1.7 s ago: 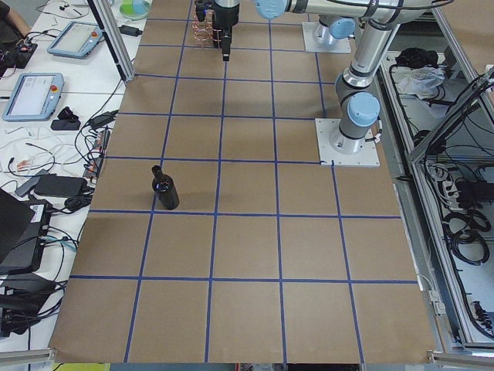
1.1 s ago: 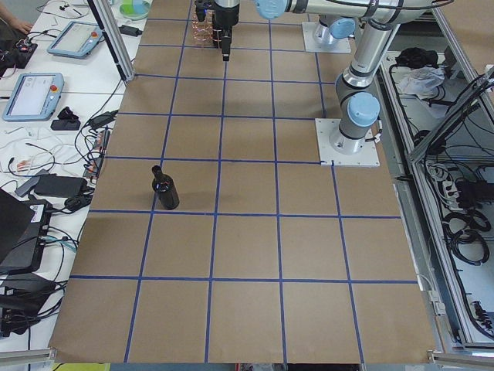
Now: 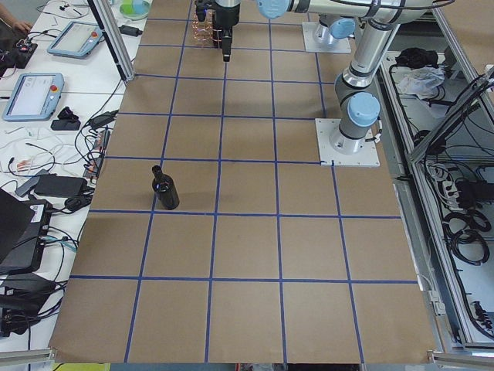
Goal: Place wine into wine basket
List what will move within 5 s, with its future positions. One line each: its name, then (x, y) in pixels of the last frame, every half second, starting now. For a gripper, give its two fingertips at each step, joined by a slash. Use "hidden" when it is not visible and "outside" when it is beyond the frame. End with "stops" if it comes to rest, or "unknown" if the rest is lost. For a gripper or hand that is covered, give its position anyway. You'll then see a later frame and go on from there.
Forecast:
dark wine bottle: (165, 190) (165, 190) (165, 190) (165, 190) (165, 190) (165, 190) (165, 190) (165, 190) (165, 189) (165, 185) (167, 175)
robot's left gripper: (227, 61)/(227, 45) (221, 78)/(218, 61) (204, 105)/(201, 85) (185, 140)/(185, 117) (177, 166)/(177, 143) (168, 180)/(169, 157) (163, 185)/(163, 162) (163, 188)/(163, 166) (163, 183)/(163, 172) (161, 180)/(161, 172) (163, 168)/(163, 160)

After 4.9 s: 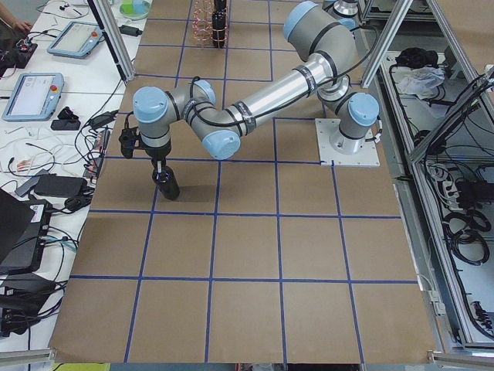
dark wine bottle: (165, 181) (172, 152) (180, 124) (196, 108) (211, 93) (217, 93) (222, 93) (225, 93) (225, 91) (226, 87) (227, 83)
robot's left gripper: (163, 173)/(162, 165) (165, 143)/(165, 135) (178, 111)/(177, 105) (196, 88)/(195, 82) (211, 79)/(210, 73) (219, 79)/(218, 74) (224, 80)/(223, 74) (226, 81)/(225, 76) (225, 79)/(225, 74) (227, 71)/(226, 66) (226, 69)/(225, 64)

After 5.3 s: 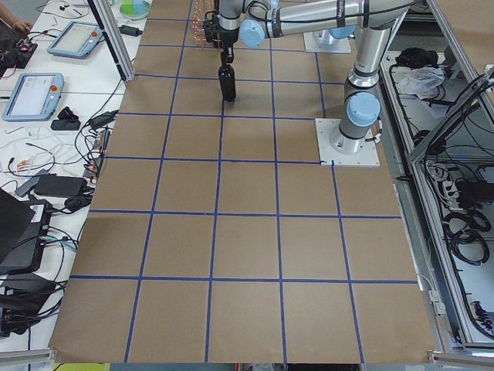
robot's left gripper: (228, 67)/(226, 62) (228, 67)/(227, 62) (229, 68)/(228, 63) (230, 69)/(228, 59) (225, 57)/(223, 42) (215, 50)/(213, 33) (216, 69)/(215, 52) (224, 72)/(222, 54) (224, 73)/(222, 55) (227, 73)/(225, 56) (230, 72)/(228, 55)
robot's right gripper: outside outside outside outside outside (237, 2)/outside (235, 28)/(239, 17) (238, 57)/(242, 45) (233, 64)/(235, 52) (230, 65)/(232, 53) (228, 66)/(230, 56)

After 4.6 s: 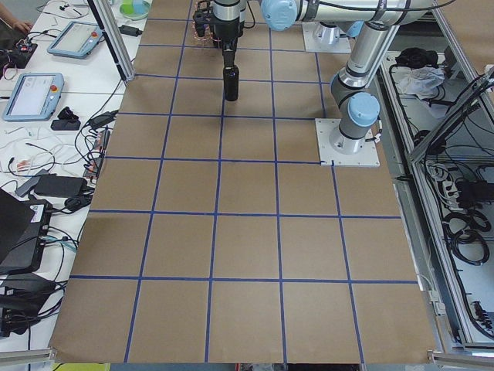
robot's left gripper: (228, 73)/(226, 56) (231, 72)/(230, 54) (236, 70)/(234, 53) stops
robot's right gripper: (230, 65)/(232, 54) (228, 66)/(229, 56) (227, 65)/(228, 59) (224, 57)/(225, 53) (226, 17)/(226, 13) outside outside outside outside outside outside

